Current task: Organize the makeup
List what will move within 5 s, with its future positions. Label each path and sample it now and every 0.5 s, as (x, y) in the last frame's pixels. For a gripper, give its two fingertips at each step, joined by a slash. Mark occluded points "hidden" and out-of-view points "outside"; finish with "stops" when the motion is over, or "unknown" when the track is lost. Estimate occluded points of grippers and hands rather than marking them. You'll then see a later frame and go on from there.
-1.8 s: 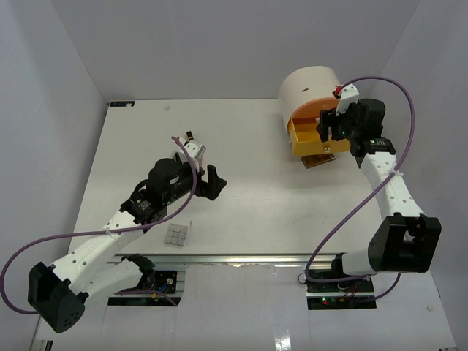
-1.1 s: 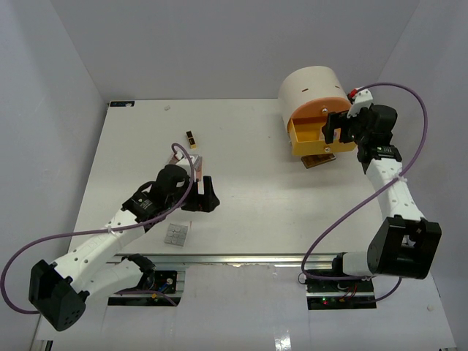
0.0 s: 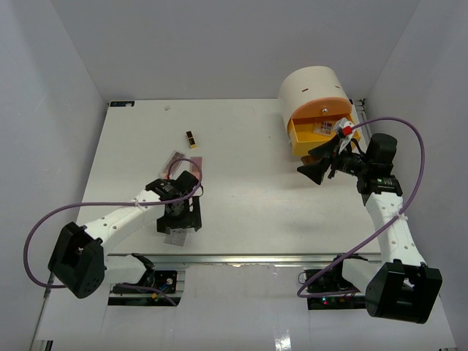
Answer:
square gray eyeshadow palette: (176, 235) (176, 235) (177, 236) (178, 236) (178, 236) (192, 227) (232, 177) (249, 165) (261, 158) (267, 155) (274, 155)
robot's left gripper: (170, 232)/(195, 229) (166, 234)/(190, 230) (167, 235)/(189, 231) (168, 236)/(190, 232) (168, 236)/(190, 231) (181, 234)/(200, 228) (226, 178)/(238, 168) (255, 160)/(265, 148) (260, 160)/(270, 147) (263, 159)/(272, 147) (265, 161)/(276, 148)
robot's right gripper: (297, 167)/(308, 151) (297, 169)/(307, 153) (297, 169)/(307, 153) (297, 169)/(307, 153) (297, 170)/(307, 153) (297, 172)/(305, 155) (274, 187)/(279, 170) (260, 170)/(274, 158) (264, 163)/(281, 155) (269, 159)/(271, 158) (274, 161)/(276, 160)

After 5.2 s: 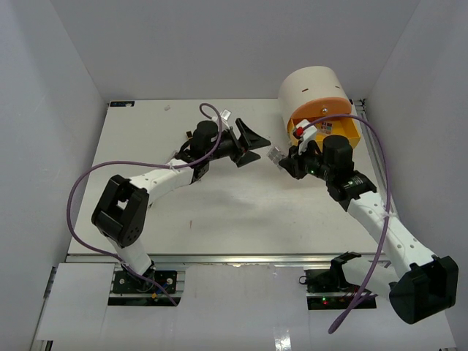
square gray eyeshadow palette: (277, 156) (301, 135) hidden hidden (323, 128) stops
pink blush palette: (196, 168) (196, 168) (196, 168) (196, 168) (196, 168) (196, 168) (201, 170) (234, 173) (270, 176) (281, 176) (288, 172)
robot's left gripper: (259, 155)/(269, 142) (203, 139)/(218, 133) (186, 162)/(205, 162) (183, 162)/(203, 163) (183, 179)/(203, 176) (184, 170)/(205, 167) (191, 169)/(202, 169) (234, 169)/(245, 169) (272, 181)/(282, 184) (278, 173)/(287, 177) (285, 168)/(295, 172)
robot's right gripper: (280, 161)/(282, 159) (307, 139)/(309, 137) (315, 126)/(325, 119) (303, 131)/(325, 115) (289, 179)/(299, 162) (294, 176)/(305, 157) (295, 175)/(306, 157) (294, 173)/(304, 160) (284, 154)/(299, 150) (283, 155)/(298, 153) (287, 158)/(289, 158)

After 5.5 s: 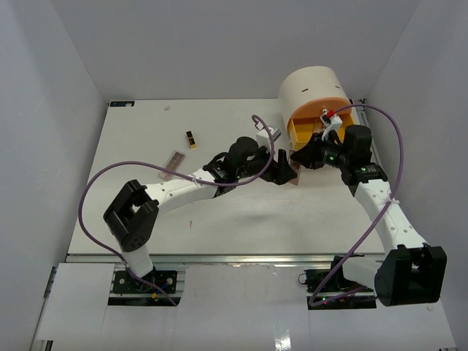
pink blush palette: (294, 167) (314, 141) hidden hidden (322, 137) (322, 137) (322, 137) (322, 137) (322, 137) hidden hidden
long slim nude eyeshadow palette: (172, 165) (172, 165) (172, 165) (172, 165) (172, 165) (172, 165) (173, 165) (196, 167) (239, 170) (271, 170) (287, 158)
robot's left gripper: (281, 167)/(296, 174) (235, 155)/(255, 169) (202, 164)/(225, 177) (194, 162)/(218, 173) (168, 161)/(189, 162) (161, 162)/(181, 166) (164, 166)/(177, 168) (177, 169)/(189, 168) (239, 175)/(249, 177) (267, 169)/(277, 171) (279, 162)/(291, 165)
robot's right gripper: (292, 155)/(293, 155) (309, 128)/(312, 127) (315, 123)/(325, 117) (295, 125)/(315, 109) (279, 195)/(284, 171) (281, 196)/(285, 171) (281, 196)/(285, 171) (280, 196)/(284, 173) (265, 165)/(278, 156) (266, 151)/(281, 151) (282, 154)/(284, 154)

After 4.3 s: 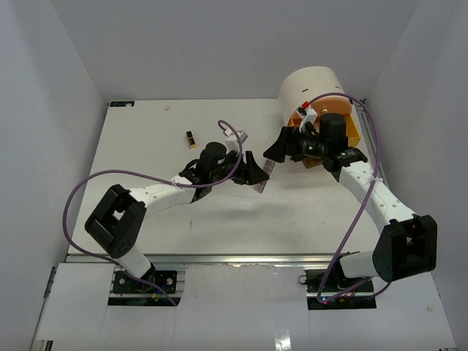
long slim nude eyeshadow palette: (265, 174) (284, 161) (293, 154) (314, 127) hidden hidden (317, 137) stops
robot's left gripper: (259, 174)/(269, 176) (276, 161)/(287, 164) (273, 162)/(290, 170) (229, 146)/(250, 161) (208, 159)/(229, 173) (206, 158)/(228, 172) (207, 159)/(228, 171) (208, 158)/(229, 170) (208, 158)/(229, 169) (211, 160)/(231, 172) (213, 162)/(232, 174)
robot's right gripper: (264, 153)/(279, 151) (277, 154)/(282, 154) (286, 151)/(288, 150) (310, 121)/(313, 119) (322, 115)/(325, 113) (303, 126)/(324, 110) (286, 168)/(296, 147) (323, 172)/(323, 172) (338, 173)/(338, 173) (333, 172)/(333, 172) (322, 168)/(322, 168)

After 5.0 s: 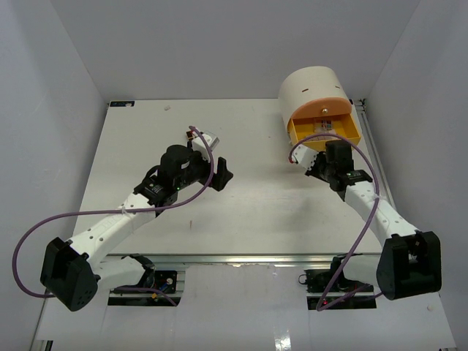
cream makeup organizer with yellow drawer: (319, 110) (319, 110) (319, 109) (317, 104) (317, 103) (317, 103) (317, 102) stops
square multicolor eyeshadow palette: (323, 128) (323, 128) (323, 127) (323, 120) (322, 119) (322, 119) (322, 117) (322, 113) stops
square gray eyeshadow palette: (323, 128) (323, 128) (323, 127) (323, 120) (322, 119) (322, 119) (322, 117) (322, 113) stops
pink blush palette: (322, 137) (322, 137) (322, 135) (322, 128) (322, 127) (322, 127) (323, 124) (324, 119) stops
long slim nude eyeshadow palette: (317, 137) (317, 137) (317, 135) (317, 128) (317, 127) (317, 127) (319, 125) (320, 121) stops
robot's left gripper: (213, 162)/(232, 174) (211, 160)/(231, 172) (210, 159)/(230, 171) (210, 159)/(229, 171) (209, 159)/(229, 171) (209, 159)/(229, 171) (209, 158)/(229, 170) (208, 158)/(229, 170) (222, 157)/(240, 169) (229, 155)/(246, 166) (225, 157)/(242, 169)
robot's right gripper: (321, 166)/(321, 166) (319, 155)/(319, 155) (317, 150)/(317, 150) (318, 140)/(319, 140) (330, 140)/(330, 140) (340, 149)/(340, 149) (342, 137)/(342, 137) (337, 129)/(337, 129) (345, 130)/(346, 130) (329, 116)/(339, 114) (321, 109)/(332, 108)

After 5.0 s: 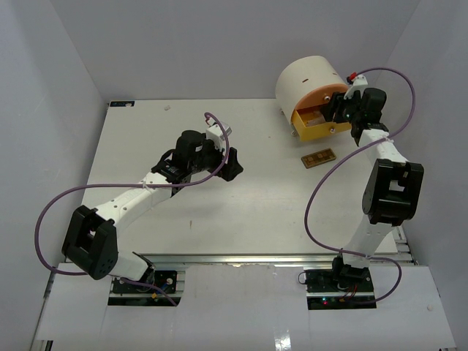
cream makeup organizer with yellow drawer: (315, 99) (315, 99) (315, 99) (315, 99) (314, 101) (308, 104) (307, 104) (308, 103) (309, 99) stops
square multicolor eyeshadow palette: (322, 113) hidden hidden hidden hidden hidden hidden (312, 122) (312, 118) hidden (312, 116)
square gray eyeshadow palette: (322, 113) hidden hidden hidden hidden hidden hidden (312, 122) (312, 118) hidden (312, 116)
pink blush palette: (324, 119) hidden hidden hidden hidden hidden hidden (307, 127) hidden hidden (309, 119)
long slim nude eyeshadow palette: (320, 121) (320, 121) (320, 121) hidden hidden hidden hidden (303, 126) hidden hidden (304, 118)
robot's right gripper: (321, 109)/(332, 108) (315, 109)/(324, 108) (309, 113)/(317, 111) (307, 114)/(315, 113) (291, 116)/(300, 115) (279, 119)/(288, 117) (290, 123)/(295, 119) (309, 160)/(309, 160) (308, 154)/(316, 134) (301, 157)/(308, 135) (314, 174)/(311, 152)

